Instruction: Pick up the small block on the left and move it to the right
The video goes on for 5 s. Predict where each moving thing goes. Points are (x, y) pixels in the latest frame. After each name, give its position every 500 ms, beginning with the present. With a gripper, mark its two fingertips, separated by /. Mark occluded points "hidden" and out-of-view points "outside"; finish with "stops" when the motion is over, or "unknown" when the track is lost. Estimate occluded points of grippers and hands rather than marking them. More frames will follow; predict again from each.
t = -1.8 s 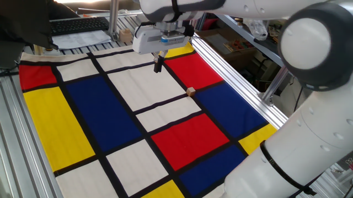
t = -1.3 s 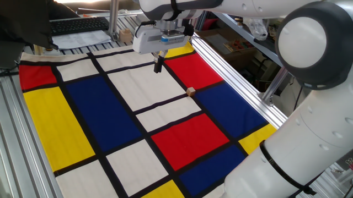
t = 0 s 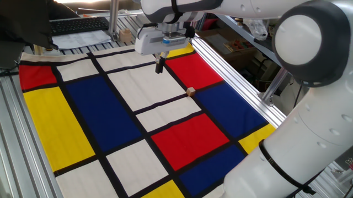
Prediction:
robot gripper: (157, 73)/(161, 72) (166, 70)/(168, 69) (177, 68)/(180, 67) (181, 68)/(184, 67) (186, 69)/(189, 68) (186, 76)/(189, 75) (185, 80)/(188, 79) (184, 79)/(187, 78) (185, 74)/(188, 73) (191, 74)/(194, 73) (192, 77)/(196, 76)

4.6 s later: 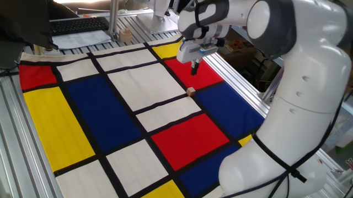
robot gripper: (192, 75)/(195, 74) (191, 78)/(196, 76) (190, 81)/(196, 79) (188, 82)/(198, 78) (186, 83)/(200, 77) (187, 82)/(202, 76) (189, 82)/(204, 76) (186, 89)/(201, 83) (185, 93)/(199, 86) stops

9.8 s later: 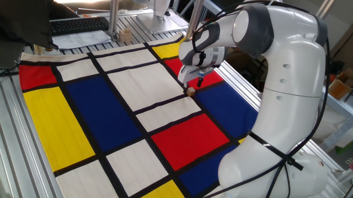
small wooden cube: (191, 92) (191, 92) (191, 92) (191, 92) (192, 91) (190, 91) (185, 89) (180, 88) (174, 96) (166, 101) (162, 102)
robot gripper: (185, 93)/(199, 87) (185, 93)/(199, 86) (186, 92)/(197, 87) (187, 92)/(196, 88) (188, 92)/(195, 88) (187, 91)/(193, 88) (182, 89)/(187, 86) (176, 89)/(183, 86) (170, 95)/(176, 92) (162, 101)/(169, 98) (158, 101)/(164, 99)

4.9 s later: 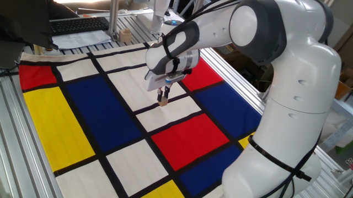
small wooden cube: (163, 102) (157, 102) (150, 107) (147, 110) (144, 110) (142, 109) (139, 109) stops
robot gripper: (159, 101)/(165, 98) (153, 101)/(160, 99) (146, 107)/(154, 105) (142, 110)/(150, 107) (140, 109)/(147, 107) (137, 109)/(145, 107) (135, 108)/(142, 106) stops

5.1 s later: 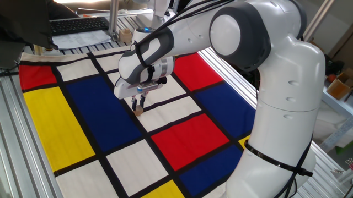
robot gripper: (133, 110)/(141, 107) (133, 110)/(141, 107) (133, 110)/(141, 107) (133, 110)/(141, 107) (133, 110)/(141, 107) (133, 110)/(141, 108) (132, 111)/(143, 107) (129, 112)/(146, 106) (128, 111)/(148, 104) (134, 105)/(154, 98) (144, 97)/(163, 90)

